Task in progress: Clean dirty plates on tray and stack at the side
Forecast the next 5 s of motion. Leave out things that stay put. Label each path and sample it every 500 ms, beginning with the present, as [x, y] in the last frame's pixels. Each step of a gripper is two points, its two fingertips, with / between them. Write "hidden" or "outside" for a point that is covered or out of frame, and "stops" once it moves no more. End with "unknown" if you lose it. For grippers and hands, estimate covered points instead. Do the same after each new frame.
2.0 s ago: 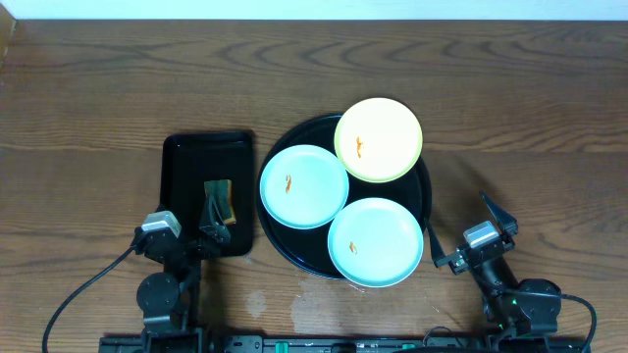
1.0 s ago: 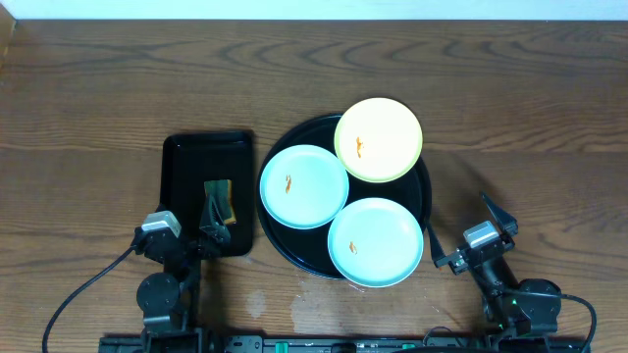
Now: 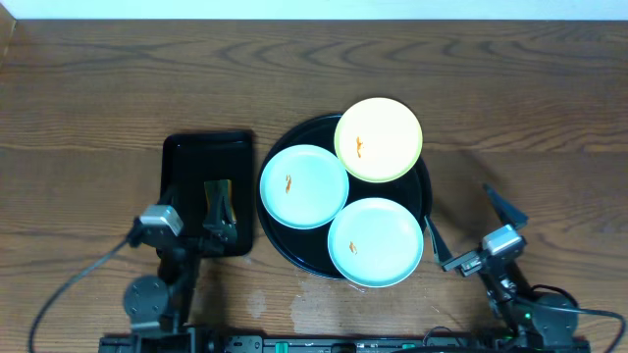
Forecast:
green and yellow sponge: [220, 203] [220, 203] [220, 203] [221, 203] [223, 203] [224, 203] [222, 205] [228, 187] [262, 178] [290, 172] [298, 178]
robot's left gripper: [174, 186]/[219, 185] [173, 169]/[218, 154] [192, 191]/[225, 175] [212, 207]/[217, 206] [203, 211]/[221, 206] [205, 205]/[227, 197] [221, 215]/[223, 214] [225, 184]/[227, 183] [263, 174]/[264, 173] [296, 173]/[298, 173] [296, 176]/[297, 176]
robot's right gripper: [429, 215]/[482, 186] [431, 164]/[478, 146] [401, 131]/[434, 127] [353, 164]/[388, 153] [356, 163]/[394, 151] [356, 162]/[396, 150] [359, 159]/[392, 150] [344, 171]/[356, 171] [339, 183]/[343, 183] stops

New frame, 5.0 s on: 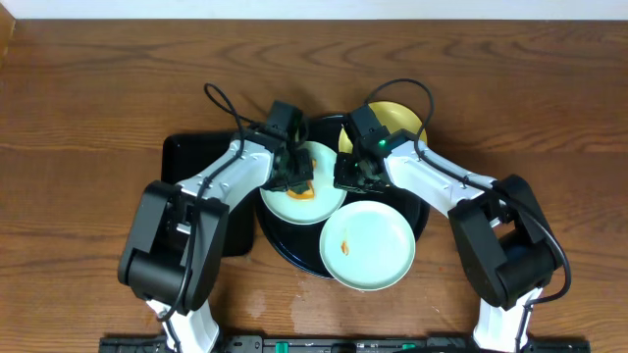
green and yellow sponge: [299, 178] [274, 170] [236, 166] [229, 168] [248, 175] [268, 182] [262, 181] [227, 181] [214, 191] [211, 200] [207, 208]
robot's left gripper: [297, 177]/[299, 177] [265, 171]/[267, 171] [239, 161]/[241, 161] [216, 182]/[218, 182] [270, 176]/[272, 176] [279, 185]/[281, 185] [253, 183]/[254, 182] [212, 170]/[214, 170] [210, 199]/[224, 195] [254, 178]/[265, 176] [272, 194]/[274, 194]

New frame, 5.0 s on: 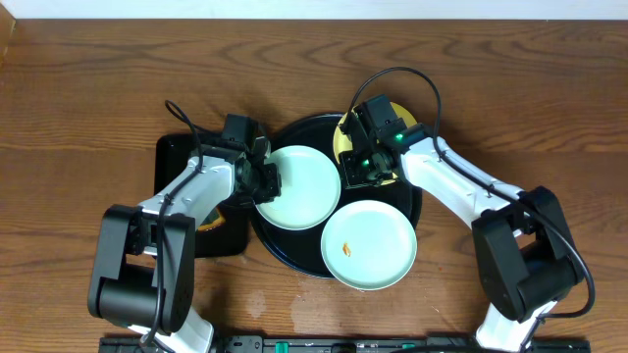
light blue plate: [297, 187] [290, 191] [282, 194] [268, 200] [268, 200] [269, 200] [282, 196] [288, 193] [289, 191] [293, 184] [293, 184]
light blue plate: [369, 245] [366, 243] [360, 242] [347, 245] [347, 246] [346, 246] [357, 245] [358, 247] [358, 247] [361, 242] [361, 242]
yellow plate: [377, 143] [370, 141] [361, 140] [346, 142] [344, 143] [342, 143] [353, 142] [360, 144] [364, 144] [371, 141] [371, 141]
green and yellow sponge: [207, 209] [202, 210] [198, 211] hidden [181, 214] stops
round black tray: [336, 195] [330, 195] [323, 196] [310, 199] [309, 200] [308, 200] [309, 200] [310, 199] [311, 198] [316, 192] [316, 192]
rectangular black tray: [200, 194] [195, 195] [188, 197] [174, 199] stops
robot's left gripper: [273, 194]/[274, 193] [273, 192]/[274, 192] [273, 192]/[274, 192] [273, 191]/[274, 191] [270, 198]/[272, 198] [229, 192]/[232, 192] [236, 197]/[238, 197] [246, 196]/[248, 195] [251, 188]/[252, 188] [255, 185]/[257, 184] [255, 185]/[257, 184]
robot's right gripper: [341, 177]/[342, 177] [330, 180]/[330, 180] [314, 186]/[318, 185] [304, 183]/[309, 182] [299, 193]/[304, 191] [304, 192]/[309, 192] [341, 182]/[343, 182] [338, 186]/[341, 185] [332, 186]/[340, 185] [322, 192]/[329, 192] [338, 185]/[344, 186]

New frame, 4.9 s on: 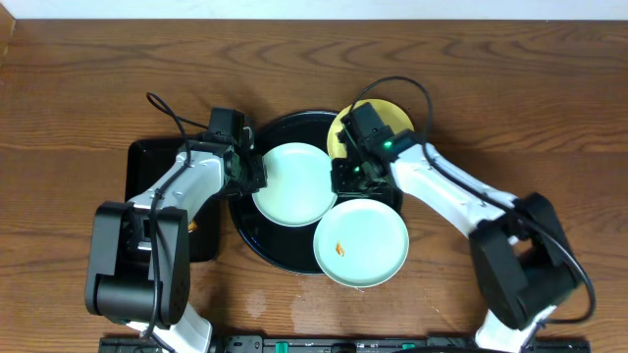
light blue plate: [293, 184] [292, 183] [291, 181] [292, 177] [305, 166] [317, 154] [310, 145] [310, 140] [336, 131] [369, 122] [452, 134]
robot's left gripper: [255, 185]/[257, 184] [255, 185]/[257, 184] [255, 185]/[257, 184] [253, 185]/[255, 184] [241, 200]/[261, 196] [225, 178]/[252, 174] stops
robot's right gripper: [334, 187]/[341, 188] [328, 181]/[334, 182] [319, 173]/[324, 173] [309, 180]/[312, 180] [311, 181]/[314, 180] [339, 153]/[343, 151] [331, 147]/[336, 144] [338, 141]/[343, 138] [338, 141]/[343, 138] [371, 142]/[376, 141] [507, 137]/[510, 140]

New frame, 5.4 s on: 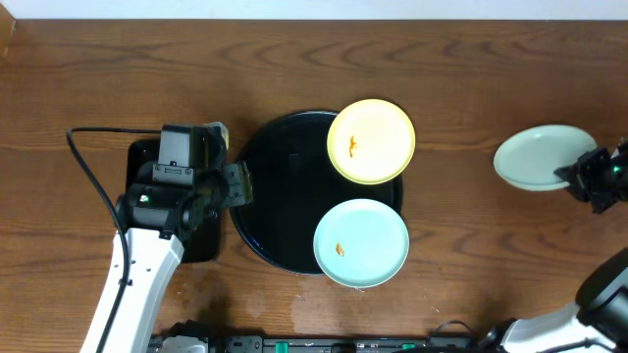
light blue plate: [546, 157] [534, 160] [524, 162] stops
yellow plate: [371, 141] [371, 141] [371, 141] [371, 141] [371, 141] [371, 141] [371, 141] [370, 145] [369, 148] [366, 137] [355, 144]
robot's left gripper: [222, 181]/[250, 176] [222, 180]/[250, 175] [223, 179]/[250, 173] [219, 186]/[247, 180] [213, 189]/[241, 182] [213, 189]/[241, 183] [213, 189]/[241, 183] [213, 189]/[241, 183] [214, 189]/[241, 183] [249, 174]/[273, 169] [277, 181]/[281, 180]
robot's right gripper: [557, 173]/[559, 177] [555, 169]/[569, 198] [462, 128]/[486, 134] [408, 126]/[429, 123] [403, 132]/[419, 129] [406, 134]/[417, 132] [394, 136]/[404, 134] [393, 133]/[393, 133] [400, 137]/[400, 137] [409, 124]/[409, 124] [393, 133]/[393, 133]

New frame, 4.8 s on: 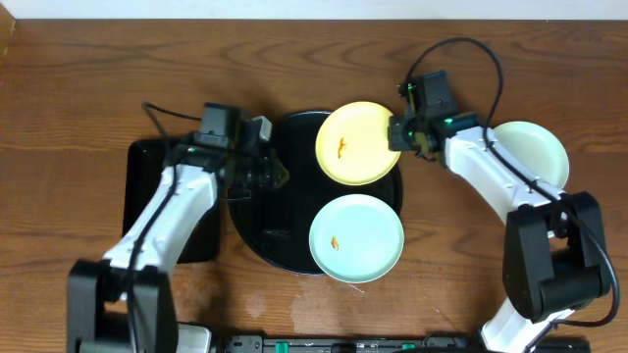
yellow plate: [358, 143] [351, 146] [346, 149] [345, 150] [345, 150] [345, 149] [344, 149] [343, 151] [343, 156] [341, 160] [342, 162]
green and yellow sponge: hidden [180, 214] [180, 214] [173, 216] [178, 215] [198, 205] [202, 203] [207, 194] [243, 163] [333, 156] [335, 161]
robot's left gripper: [283, 176]/[288, 175] [250, 180]/[254, 179] [174, 197]/[179, 195] [174, 218]/[183, 212] [181, 214]/[182, 213] [191, 192]/[193, 192] [190, 206]/[208, 197] [202, 206]/[204, 205] [250, 147]/[252, 147] [333, 154]/[335, 153] [324, 162]/[326, 162]
robot's right gripper: [398, 131]/[398, 131] [388, 130]/[388, 130] [383, 132]/[383, 132] [384, 133]/[384, 133] [384, 133]/[384, 133] [384, 132]/[384, 132] [382, 132]/[382, 132] [382, 133]/[382, 133] [383, 142]/[383, 142] stops

